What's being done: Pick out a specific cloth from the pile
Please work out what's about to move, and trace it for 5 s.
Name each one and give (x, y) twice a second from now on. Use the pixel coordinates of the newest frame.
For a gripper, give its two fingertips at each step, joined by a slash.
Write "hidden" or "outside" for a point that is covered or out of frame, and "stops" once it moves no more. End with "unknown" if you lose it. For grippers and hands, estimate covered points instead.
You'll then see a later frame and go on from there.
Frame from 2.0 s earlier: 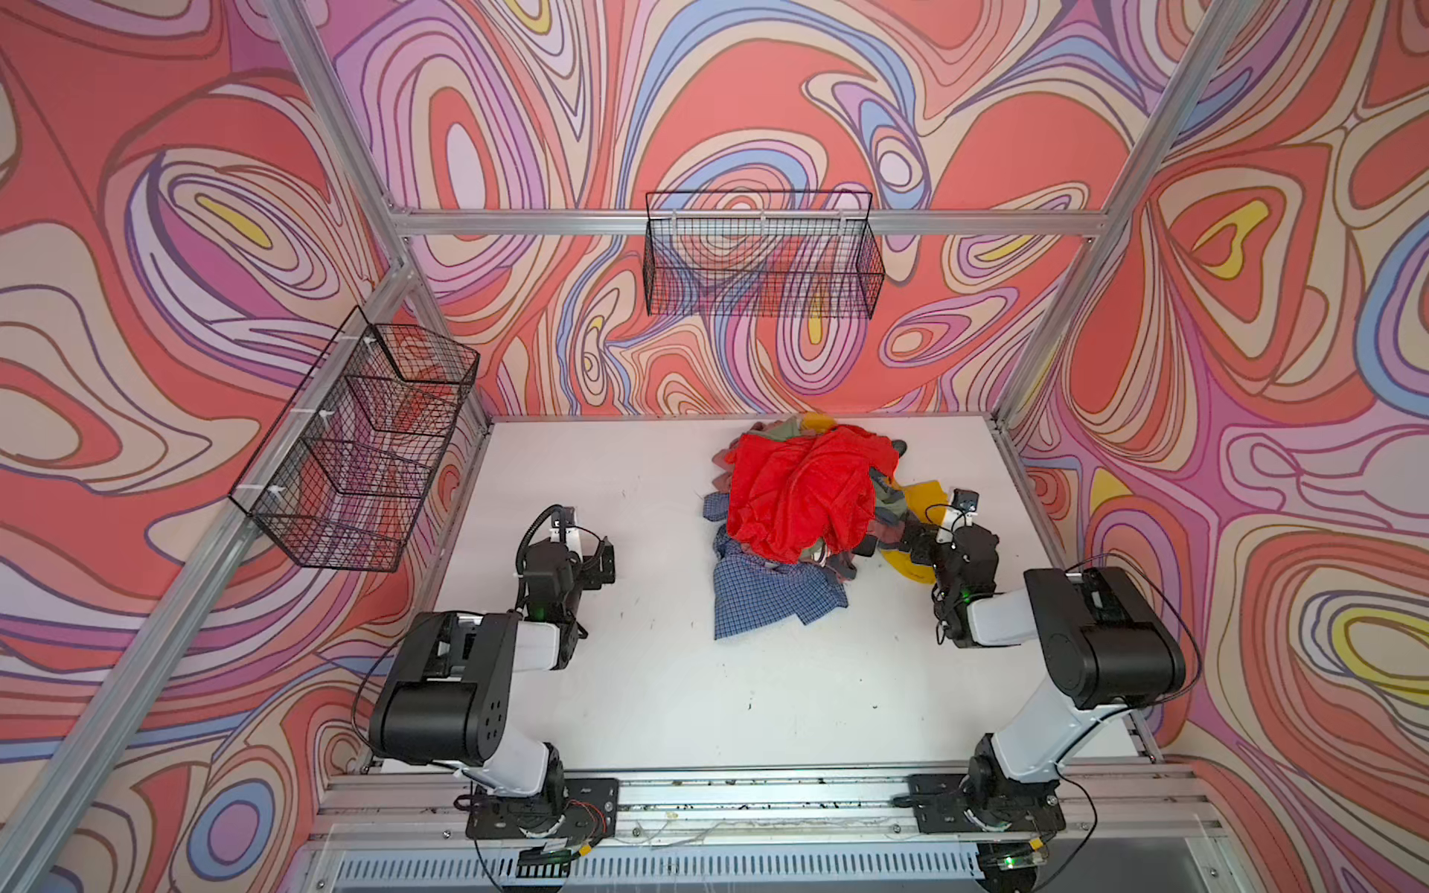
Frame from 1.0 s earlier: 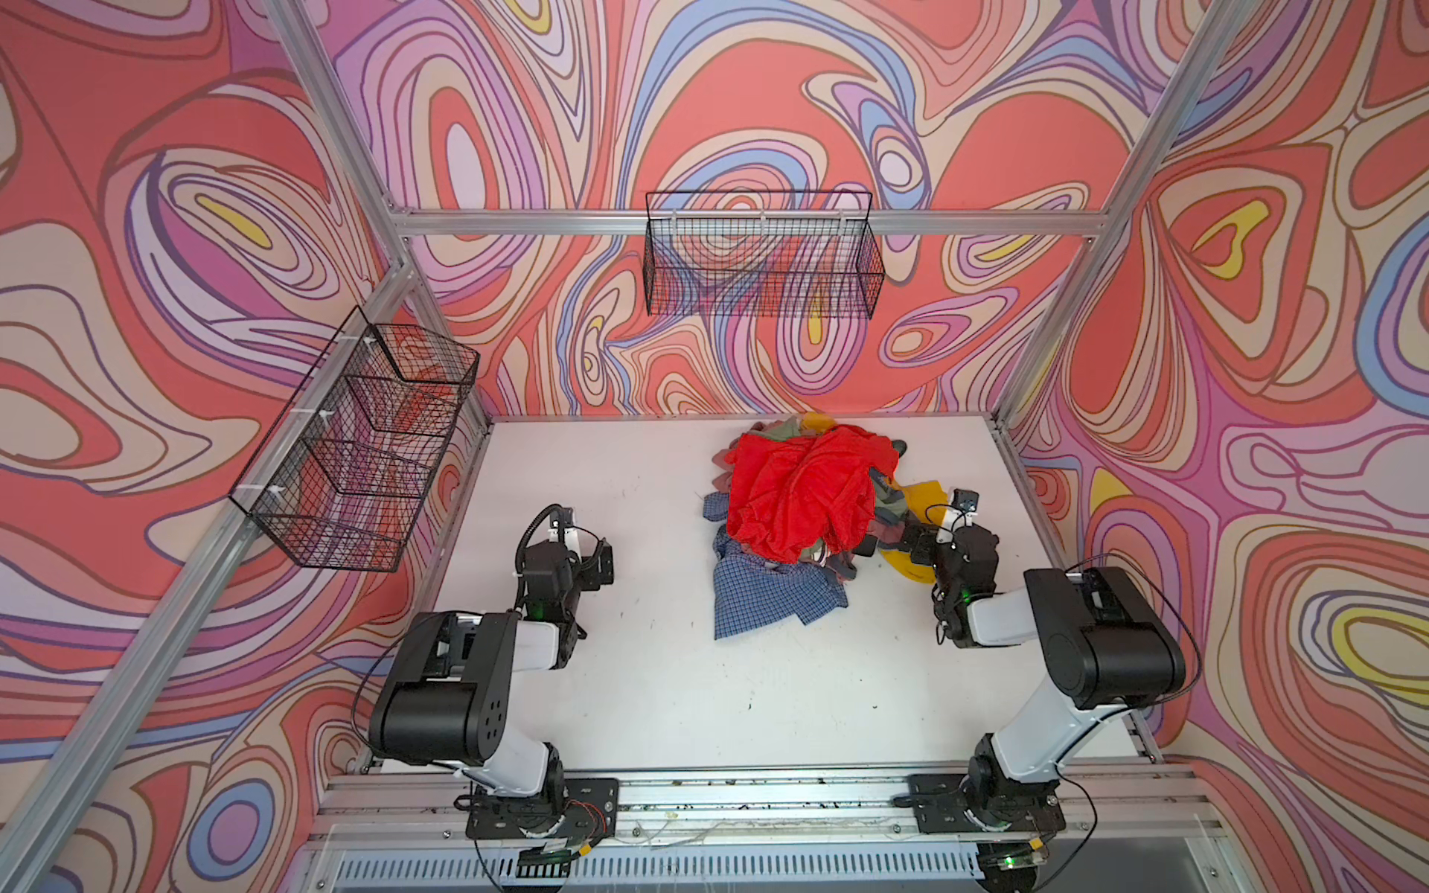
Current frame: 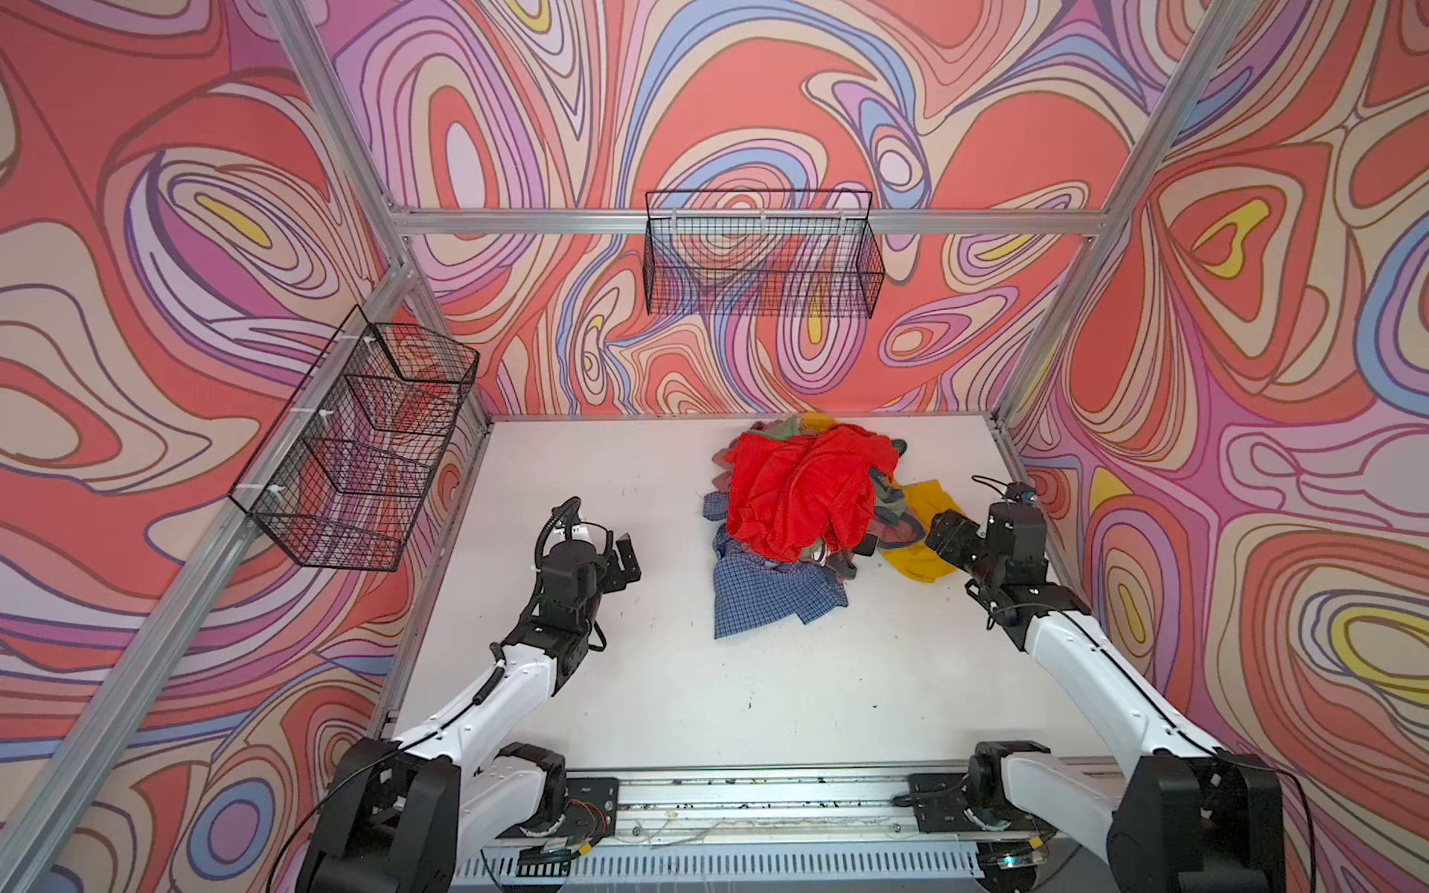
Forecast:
yellow cloth: (898, 509) (898, 509) (898, 509) (898, 509) (907, 509) (925, 520) (932, 515) (938, 495) (946, 461) (957, 441) (973, 410)
robot's left gripper: (573, 548)/(627, 537) (592, 560)/(645, 551) (590, 568)/(643, 557) (602, 572)/(653, 562) (618, 571)/(668, 563) (653, 564)/(703, 561) (686, 562)/(735, 561) (703, 561)/(753, 561) stops
robot's right gripper: (936, 519)/(979, 542) (925, 561)/(955, 585) (923, 562)/(948, 584) (925, 554)/(926, 555) (925, 517)/(925, 517) (928, 474)/(928, 474) (939, 443)/(939, 443) (955, 404)/(955, 404) (972, 363)/(972, 363) (993, 326)/(993, 326) (1006, 287)/(1006, 287)

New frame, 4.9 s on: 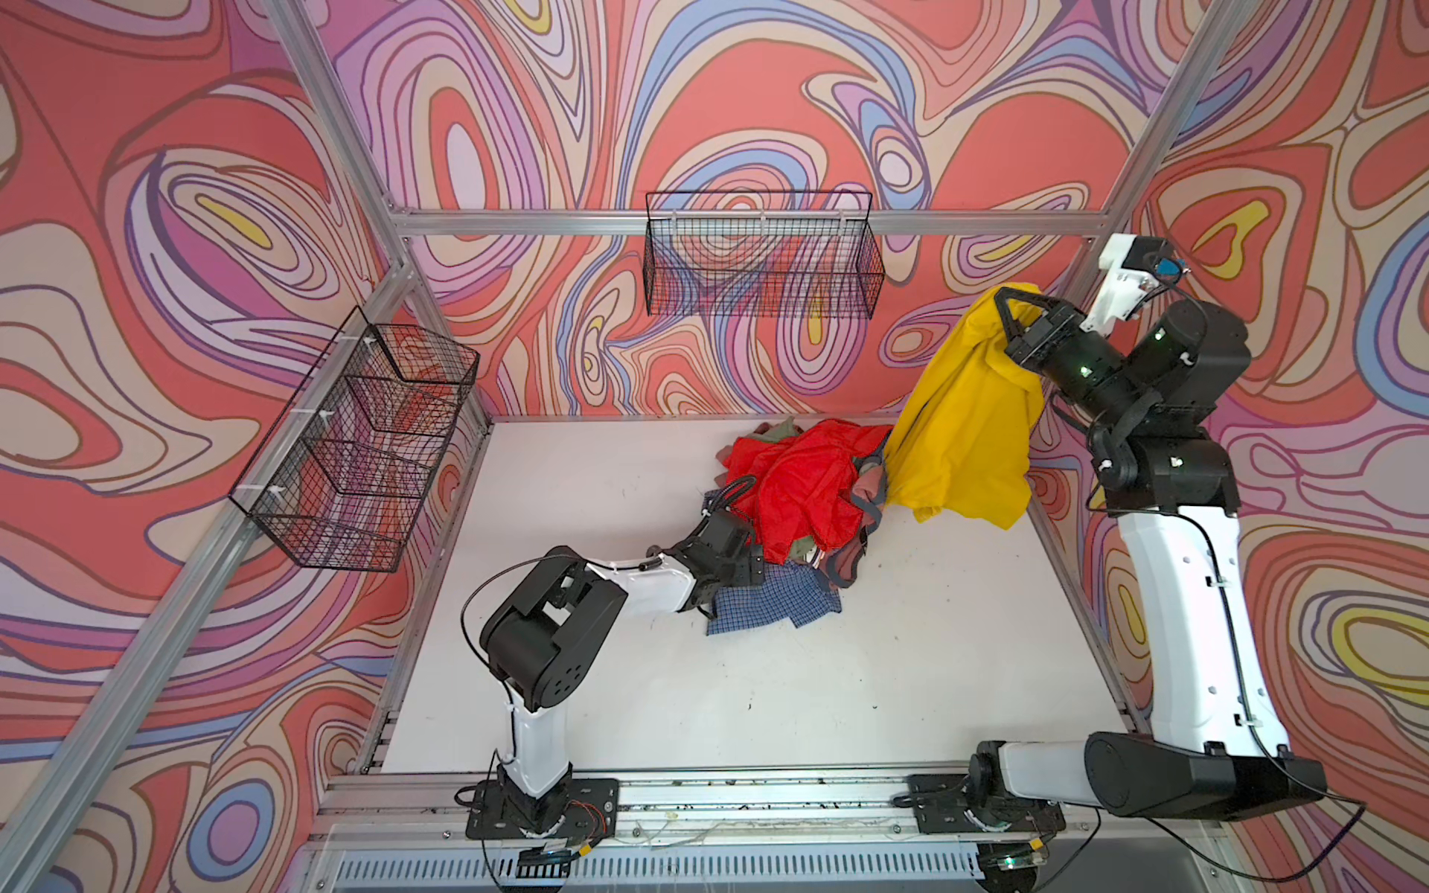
yellow cloth: (967, 415) (986, 409) (908, 528) (887, 559) (887, 561) (888, 564) (889, 562) (889, 554) (890, 536) (886, 493) (750, 429)
robot's left gripper: (709, 561)/(758, 559) (712, 558)/(761, 557) (704, 553)/(755, 552) (701, 543)/(756, 551) (697, 548)/(751, 559) (693, 553)/(747, 567) (685, 555)/(740, 568) (676, 555)/(732, 567) (667, 552)/(724, 564) (627, 548)/(688, 551) (569, 561)/(632, 547)
robot's right gripper: (1002, 291)/(1002, 291) (1057, 253)/(1057, 253) (940, 429)/(940, 429) (914, 541)/(914, 541) (881, 605)/(881, 605) (905, 617)/(932, 640) (900, 620)/(943, 657) (904, 614)/(909, 619) (916, 555)/(916, 555) (904, 441)/(904, 441) (748, 363)/(748, 363)

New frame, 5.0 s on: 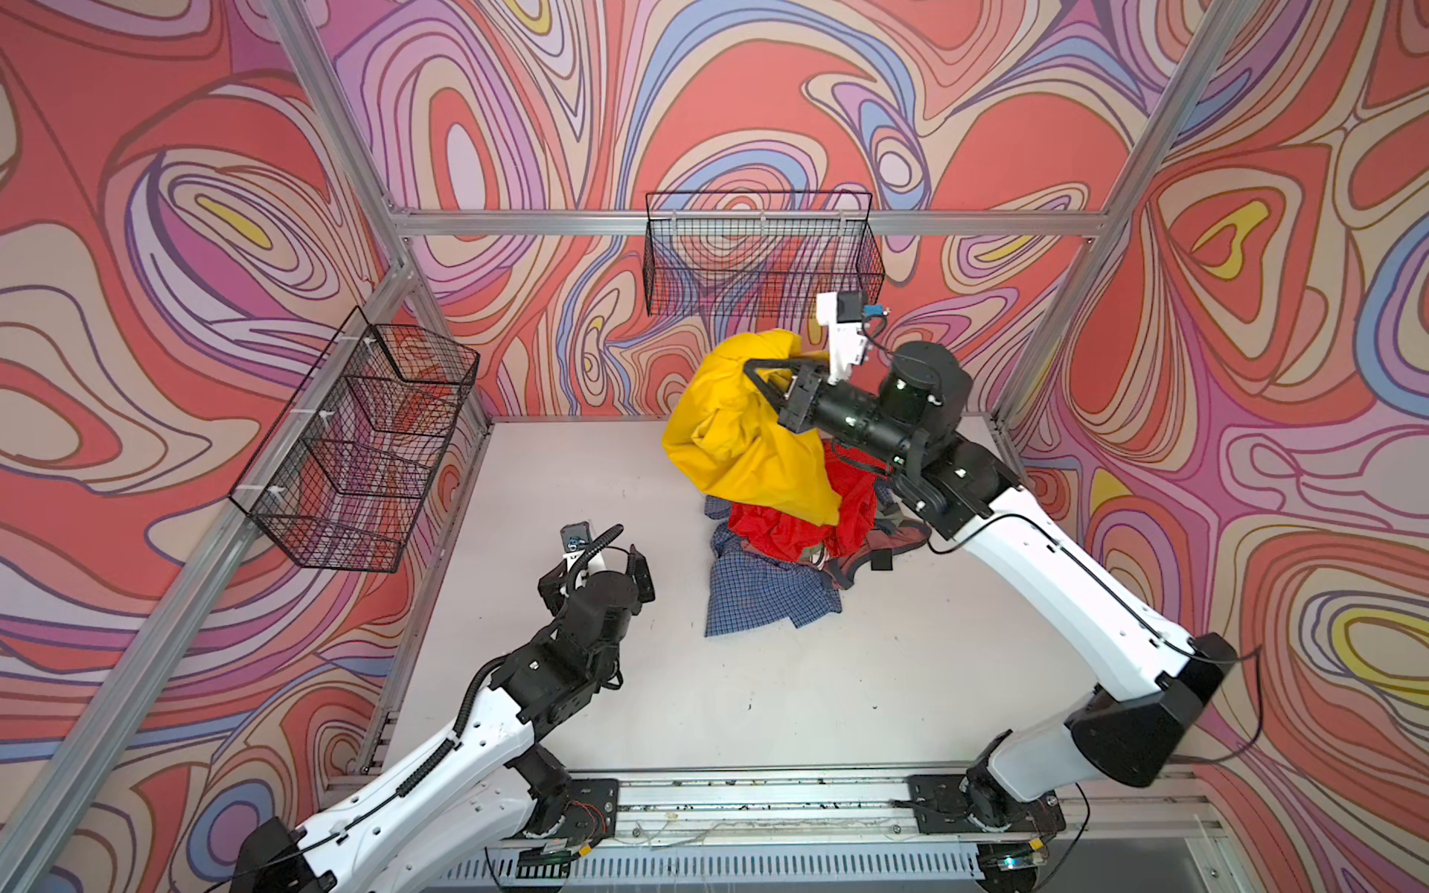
yellow cloth: (750, 429) (606, 483) (580, 543) (582, 547) (583, 547) (583, 547) (585, 547) (589, 547) (600, 543) (600, 537) (594, 515)
robot's left gripper: (569, 561)/(632, 547) (523, 586)/(587, 561) (498, 600)/(564, 570) (519, 588)/(583, 564) (556, 565)/(618, 555) (588, 559)/(645, 559) (614, 565)/(666, 571) (617, 570)/(663, 576) (639, 566)/(650, 566) (636, 552)/(640, 552) (603, 511)/(607, 510)
robot's right gripper: (748, 363)/(749, 363) (616, 429)/(616, 429) (604, 589)/(604, 589) (599, 570)/(627, 567) (653, 561)/(691, 552) (785, 542)/(835, 535) (833, 545)/(887, 542) (850, 544)/(907, 540) (868, 537)/(923, 537) stops

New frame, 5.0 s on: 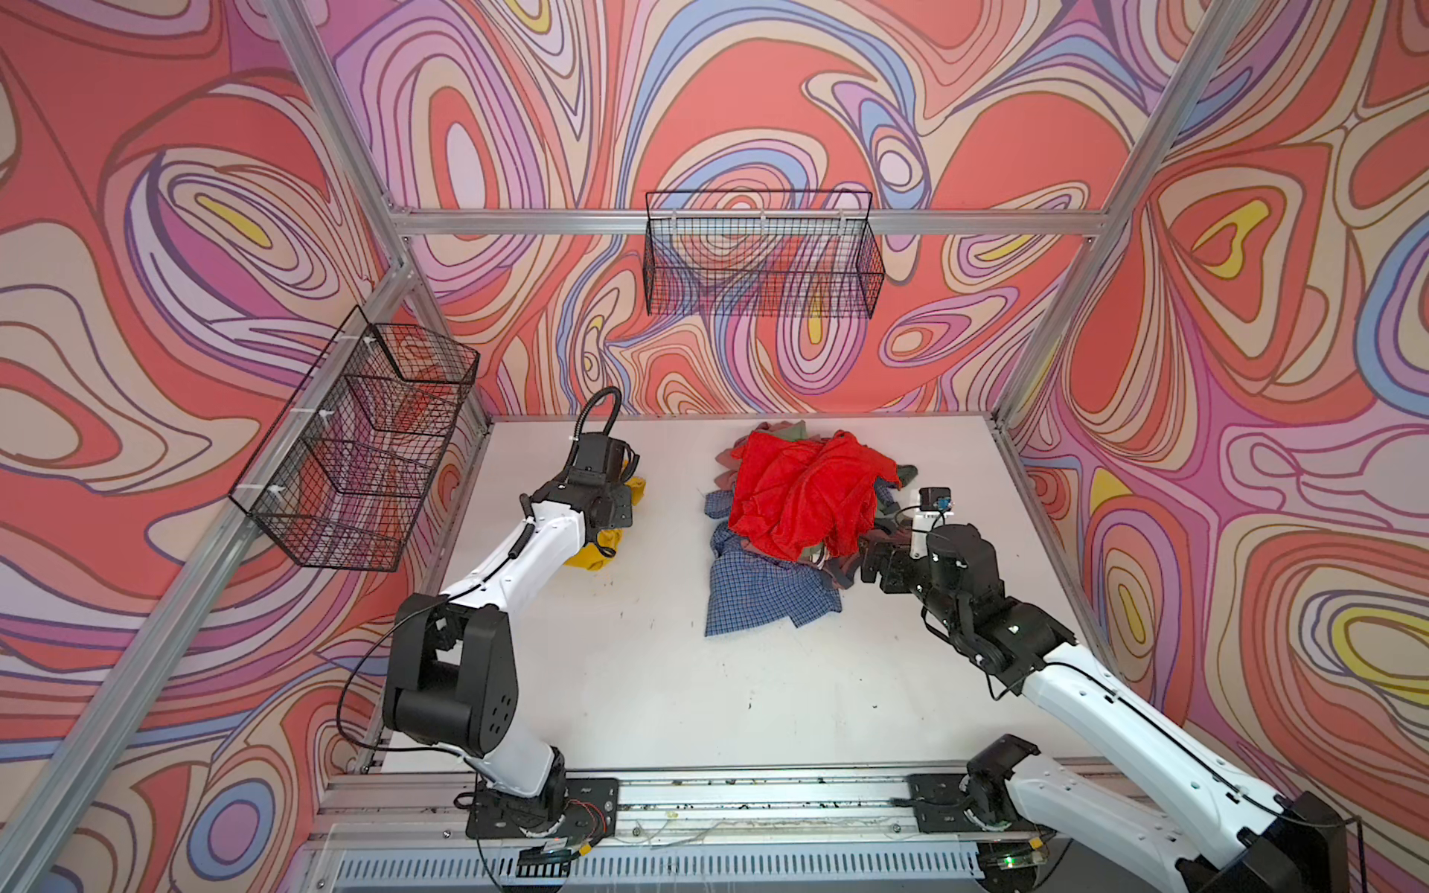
yellow cloth: (594, 513) (581, 482) stops
robot's left gripper: (601, 507)/(606, 506) (592, 468)/(596, 468) (598, 488)/(603, 489) (588, 501)/(624, 509) (567, 485)/(622, 483) (546, 547)/(606, 534) (522, 549)/(582, 532) (530, 548)/(586, 540) (537, 546)/(592, 542) stops
robot's right gripper: (861, 538)/(915, 538) (860, 538)/(915, 538) (861, 538)/(915, 539) (863, 536)/(918, 535) (890, 516)/(947, 515) (912, 532)/(968, 536) (901, 532)/(954, 536) (901, 511)/(952, 514) stops

